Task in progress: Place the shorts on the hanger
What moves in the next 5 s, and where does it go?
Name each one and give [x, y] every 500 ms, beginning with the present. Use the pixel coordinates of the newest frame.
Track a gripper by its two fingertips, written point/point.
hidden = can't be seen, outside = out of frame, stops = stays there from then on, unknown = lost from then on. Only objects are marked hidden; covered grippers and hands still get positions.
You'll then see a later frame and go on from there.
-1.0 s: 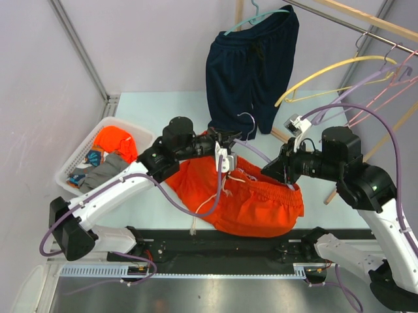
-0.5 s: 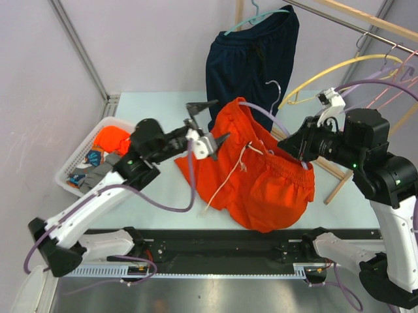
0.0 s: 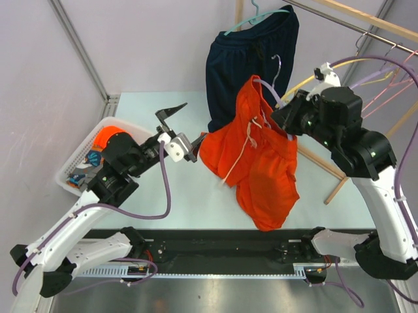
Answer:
orange shorts: [255, 151] [257, 130] [264, 114] [268, 99] [278, 92] [277, 94] [277, 92] [271, 88] [266, 87] stops
lavender plastic hanger: [274, 99] [280, 68] [288, 48] [271, 34] [287, 36] [286, 40] [283, 37] [272, 32] [265, 31] stops
robot's left gripper: [187, 104]/[206, 132] [183, 106]/[202, 134] [184, 106]/[203, 134] [182, 111]/[200, 139] [179, 116]/[197, 143] [180, 119]/[197, 146] [178, 120]/[195, 146] [173, 120]/[191, 146] [168, 121]/[188, 145] [164, 120]/[185, 140] [162, 123]/[181, 136]
robot's right gripper: [274, 114]/[276, 114] [268, 81]/[270, 82] [281, 70]/[283, 71] [258, 56]/[260, 57] [275, 53]/[277, 54] [276, 54]/[278, 55] [275, 48]/[277, 49] [262, 41]/[264, 42] [241, 36]/[256, 42] [235, 34]/[266, 39] [244, 126]/[269, 107]

